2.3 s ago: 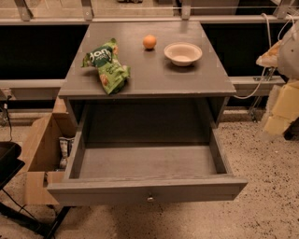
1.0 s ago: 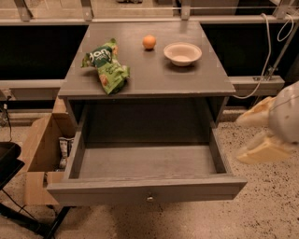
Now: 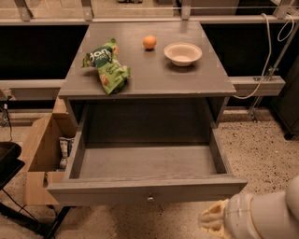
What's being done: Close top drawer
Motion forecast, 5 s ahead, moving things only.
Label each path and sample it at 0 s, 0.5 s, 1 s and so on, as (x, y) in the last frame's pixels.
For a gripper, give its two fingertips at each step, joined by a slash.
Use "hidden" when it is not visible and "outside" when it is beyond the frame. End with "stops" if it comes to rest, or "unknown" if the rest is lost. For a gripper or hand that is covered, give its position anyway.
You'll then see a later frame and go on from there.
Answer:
gray top drawer: (148, 150) (148, 150) (148, 150) (148, 150) (148, 150) (148, 150) (148, 150) (148, 149) (147, 144) (147, 139) (147, 132)
robot gripper with yellow fingers: (199, 218)/(200, 224) (195, 225)/(196, 232) (191, 233)/(192, 237) (176, 237)/(178, 237) (171, 237)/(172, 237) (173, 231)/(174, 237) (176, 226)/(178, 232) (177, 222)/(179, 227) (175, 214)/(178, 219) (172, 206)/(174, 210) (168, 197)/(169, 201)

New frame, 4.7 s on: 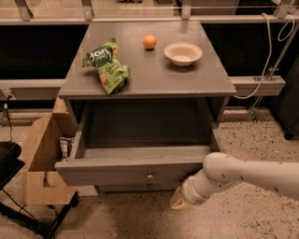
gray top drawer: (147, 137) (147, 129) (146, 122) (146, 119) (146, 115) (146, 115) (146, 115) (146, 113) stops
robot gripper with yellow fingers: (171, 203)/(172, 207) (167, 194)/(168, 197) (163, 183)/(165, 186) (163, 172)/(164, 176) (163, 162)/(164, 165) (165, 157)/(166, 160) (166, 151)/(167, 154) (165, 145)/(166, 148) (164, 145)/(165, 148) (165, 144)/(164, 153) (166, 140)/(163, 164)

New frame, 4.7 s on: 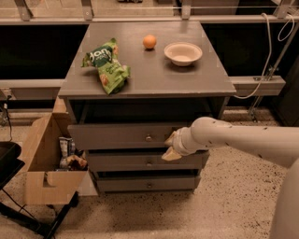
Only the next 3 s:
robot gripper with yellow fingers: (165, 142)/(163, 158) (166, 138)/(164, 167) (168, 142)/(165, 167) (169, 149)/(167, 163) (180, 146)/(179, 156) (197, 139)/(196, 149) (214, 131)/(212, 141)

